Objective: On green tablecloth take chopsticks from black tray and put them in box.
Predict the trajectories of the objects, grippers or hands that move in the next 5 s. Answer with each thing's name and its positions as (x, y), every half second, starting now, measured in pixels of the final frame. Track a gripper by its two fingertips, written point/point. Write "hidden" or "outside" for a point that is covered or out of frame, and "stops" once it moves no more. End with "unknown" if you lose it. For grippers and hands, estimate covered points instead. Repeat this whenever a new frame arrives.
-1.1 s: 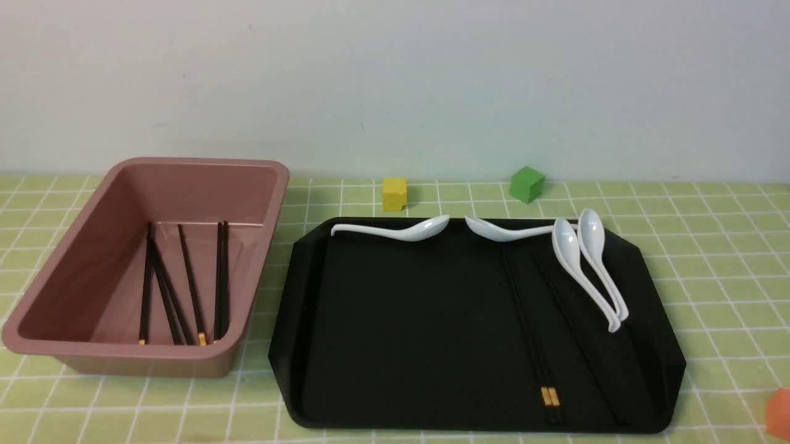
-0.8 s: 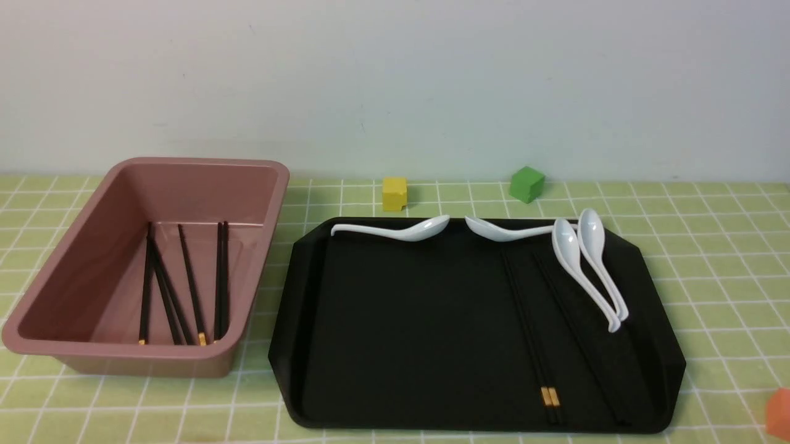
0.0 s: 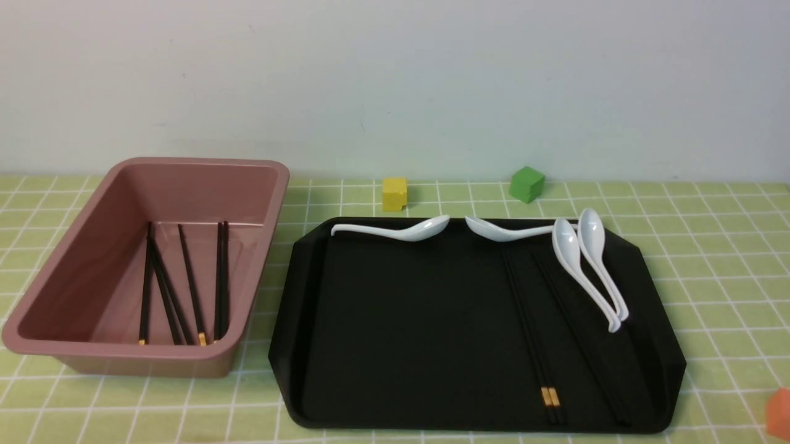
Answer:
black chopstick with gold band: (527, 337) (527, 337) (527, 337) (527, 337) (527, 337) (526, 339) (448, 230) (268, 140) (179, 222) (187, 288) (186, 287)
black chopstick with gold band: (535, 337) (535, 337) (535, 337) (535, 337) (535, 337) (533, 339) (453, 230) (272, 140) (185, 221) (196, 287) (199, 287)
robot's right gripper: outside outside outside outside (537, 366)/(568, 362) (524, 384)/(552, 378) (546, 322)/(562, 320) (187, 191)/(204, 187) (180, 257)/(212, 247) (279, 158)/(279, 157) (707, 128)/(708, 127)

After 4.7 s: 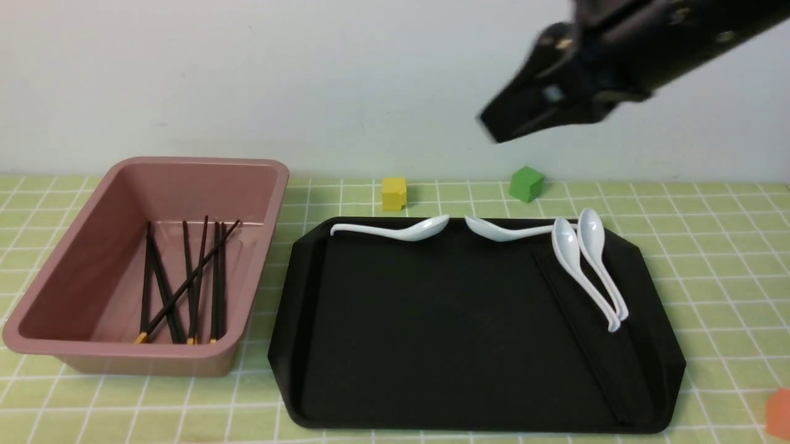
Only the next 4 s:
robot's right gripper: (489, 122)/(490, 121) outside outside outside outside outside outside stops

